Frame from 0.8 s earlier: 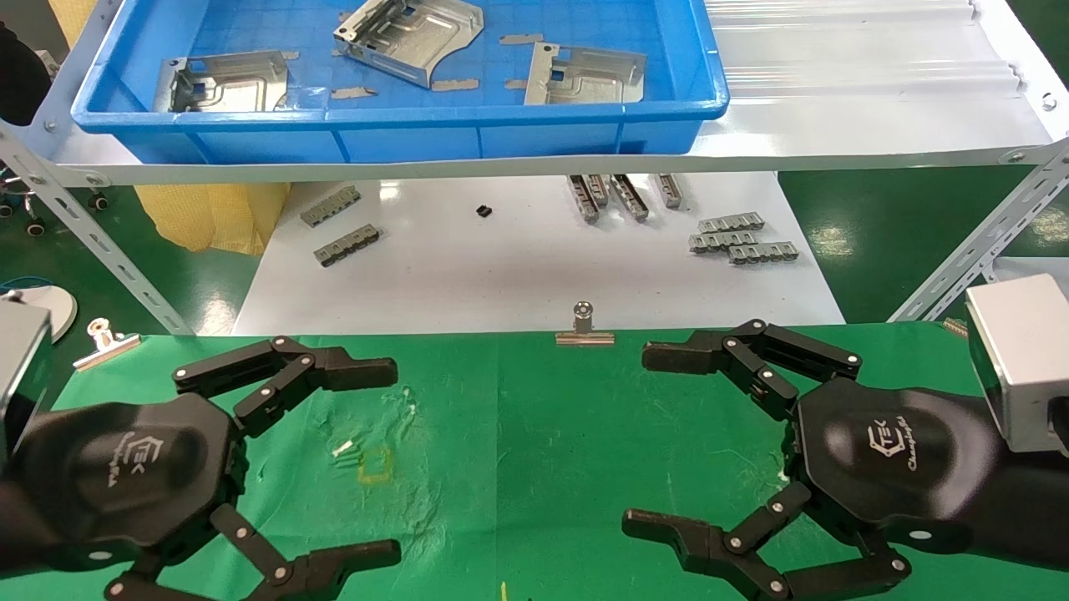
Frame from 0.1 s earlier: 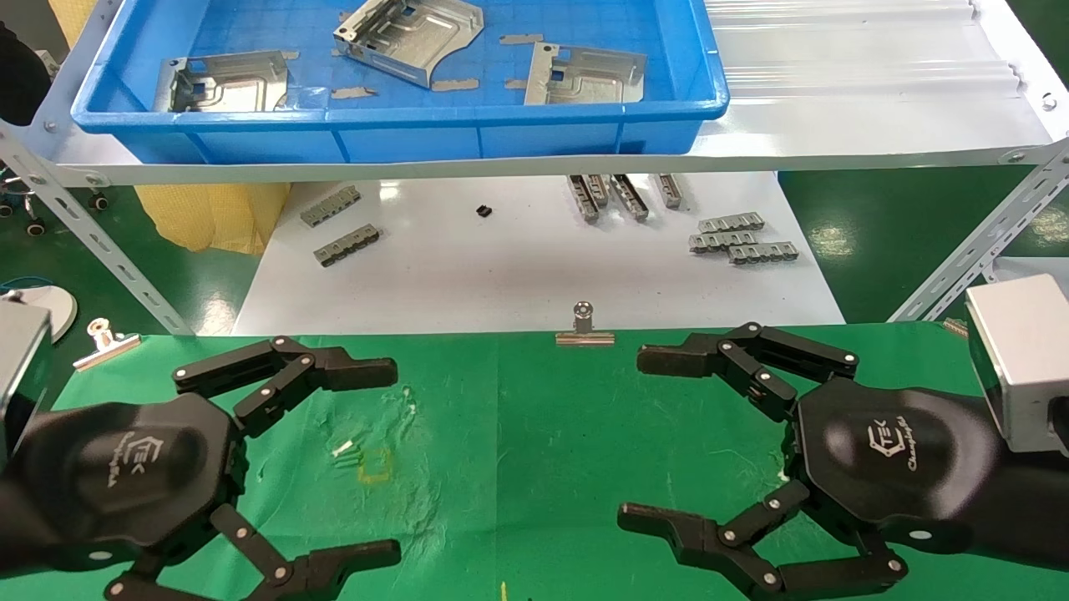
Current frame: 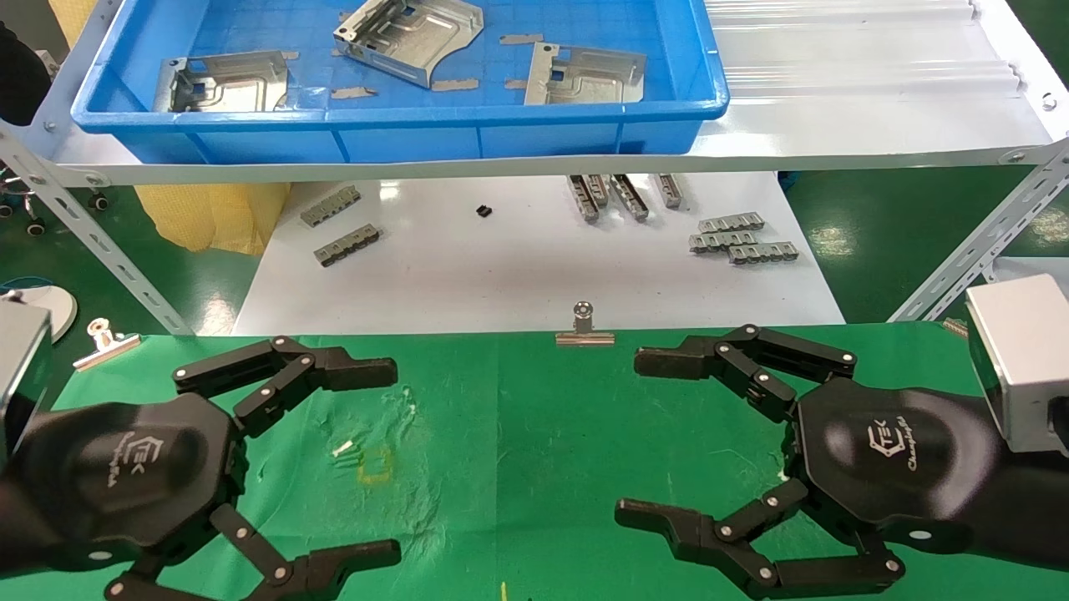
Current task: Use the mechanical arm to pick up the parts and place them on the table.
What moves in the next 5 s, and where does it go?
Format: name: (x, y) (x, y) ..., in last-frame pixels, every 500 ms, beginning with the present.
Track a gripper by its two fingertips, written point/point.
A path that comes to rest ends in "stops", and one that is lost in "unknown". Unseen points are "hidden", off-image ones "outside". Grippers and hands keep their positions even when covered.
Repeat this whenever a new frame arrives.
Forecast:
silver metal bracket plate: (409, 37) (409, 37) (409, 37) (409, 37) (407, 36) (408, 37) (407, 38) (389, 26) (407, 12) (428, 89) (402, 253)
robot's left gripper: (395, 529)/(391, 380) (395, 529)/(391, 380) (395, 529)/(391, 380) (400, 347)/(378, 229) outside (388, 17)/outside (389, 32)/(337, 2) (368, 8)/outside outside (420, 25)/(414, 10) (394, 295)/(395, 281)
robot's right gripper: (630, 517)/(637, 361) (614, 486)/(620, 382) (605, 447)/(608, 412) (605, 433)/(606, 425) (605, 433)/(606, 425) (605, 433)/(606, 425) (605, 448)/(608, 411) (614, 487)/(621, 381) (629, 516)/(636, 362) (634, 525)/(641, 357) (634, 525)/(641, 357)

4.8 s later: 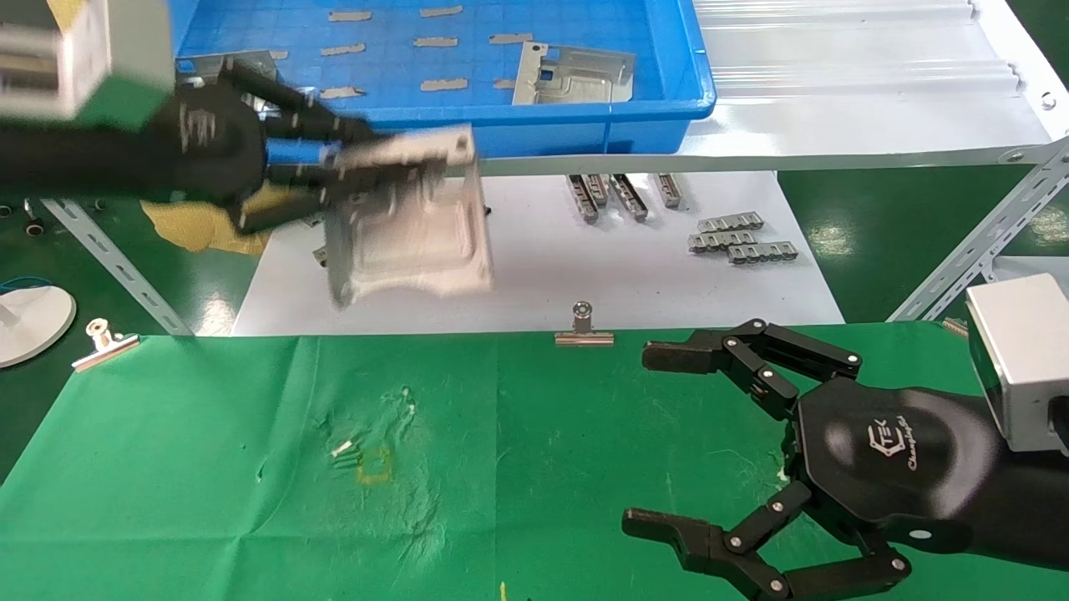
silver metal bracket plate: (408, 217) (394, 306) (381, 396) (372, 449) stops
robot's left gripper: (401, 185)/(399, 170) (384, 390)/(386, 378) (381, 406)/(382, 394) (394, 392)/(392, 364) (395, 399)/(387, 341) (403, 396)/(388, 319) (404, 400)/(387, 312) (400, 435)/(386, 327) (395, 528)/(391, 379) stops

